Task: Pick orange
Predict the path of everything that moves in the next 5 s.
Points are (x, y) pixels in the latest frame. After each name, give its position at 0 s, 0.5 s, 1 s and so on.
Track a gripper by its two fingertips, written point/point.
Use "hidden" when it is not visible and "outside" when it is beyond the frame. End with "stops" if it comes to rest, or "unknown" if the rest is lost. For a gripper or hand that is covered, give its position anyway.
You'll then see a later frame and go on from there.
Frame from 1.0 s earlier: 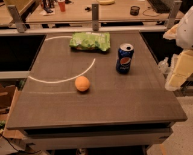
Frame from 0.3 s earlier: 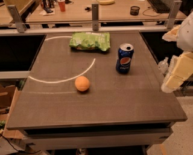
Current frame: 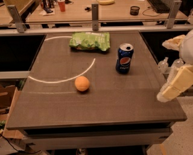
robot gripper: (159, 98)/(163, 44) (140, 113)/(148, 57) (118, 118)/(130, 64) (106, 120)/(121, 68) (94, 122)/(113, 72) (85, 120)/(106, 73) (80, 111)/(100, 69) (78, 107)/(95, 66) (77, 104)/(93, 66) (75, 101)/(89, 68) (75, 92)/(83, 74)

